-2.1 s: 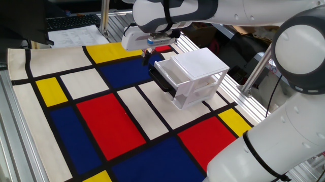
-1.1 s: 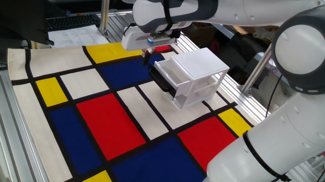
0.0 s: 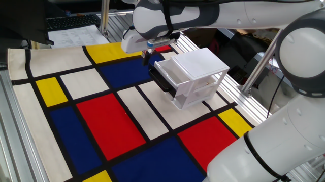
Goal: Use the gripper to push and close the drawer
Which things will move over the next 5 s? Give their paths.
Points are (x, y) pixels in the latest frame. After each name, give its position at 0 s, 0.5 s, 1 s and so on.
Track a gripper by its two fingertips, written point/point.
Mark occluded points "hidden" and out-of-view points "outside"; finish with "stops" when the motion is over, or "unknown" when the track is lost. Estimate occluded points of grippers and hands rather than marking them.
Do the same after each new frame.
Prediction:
gripper: (144, 65)/(144, 65) (144, 65)/(144, 65) (144, 65)/(144, 65) (144, 65)/(144, 65) (143, 67)/(143, 67) (143, 67)/(143, 67) (146, 67)/(146, 67) (152, 66)/(152, 66) (154, 68)/(154, 68) (156, 70)/(156, 70) (157, 73)/(157, 73)

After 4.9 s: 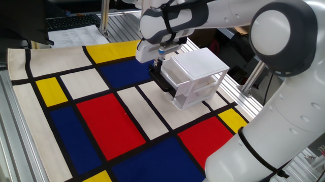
white drawer with black handle: (179, 77) (179, 77) (179, 77) (181, 76) (182, 76) (183, 75) (183, 75) (183, 75) (183, 75) (184, 75) (186, 74)
gripper: (157, 72)/(157, 72) (157, 73)/(157, 73) (158, 73)/(158, 73) (161, 73)/(161, 73) (164, 72)/(164, 72) (165, 71)/(165, 71) (163, 71)/(163, 71) (162, 72)/(162, 72) (164, 73)/(164, 73) (165, 73)/(165, 73) (168, 73)/(168, 73)

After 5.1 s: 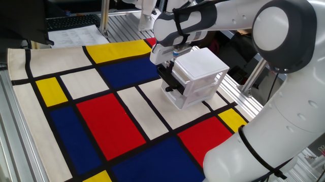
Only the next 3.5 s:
white drawer with black handle: (187, 74) (190, 73) (192, 73) stops
gripper: (168, 73)/(168, 73) (171, 72)/(171, 72) (174, 68)/(174, 68) (175, 67)/(175, 67) (174, 67)/(174, 67) (167, 66)/(167, 66) (161, 65)/(161, 65) (158, 60)/(158, 60)

